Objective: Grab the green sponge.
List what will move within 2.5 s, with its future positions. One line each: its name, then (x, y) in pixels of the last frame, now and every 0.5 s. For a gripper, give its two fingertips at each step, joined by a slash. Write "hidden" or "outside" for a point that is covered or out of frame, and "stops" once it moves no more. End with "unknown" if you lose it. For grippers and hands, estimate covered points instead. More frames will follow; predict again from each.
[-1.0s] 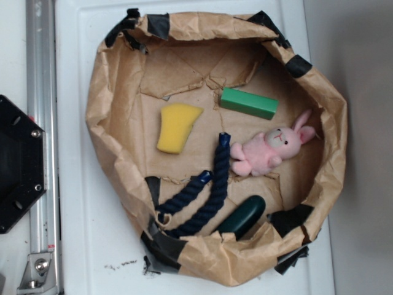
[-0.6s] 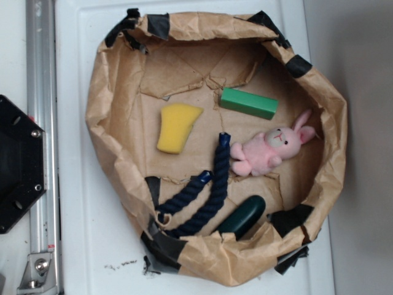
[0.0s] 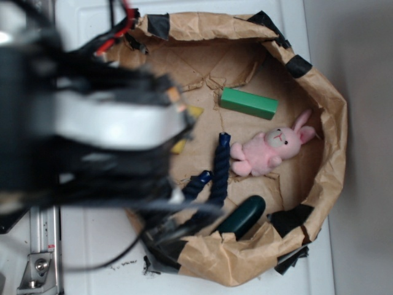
yellow sponge: (178, 127) hidden (178, 127) hidden (187, 121) (196, 124)
black robot gripper: (161, 178)/(157, 104) (185, 155)/(179, 99) (175, 151)/(157, 107) (188, 145)/(168, 110) (190, 130)/(179, 114) (200, 133)/(189, 117)

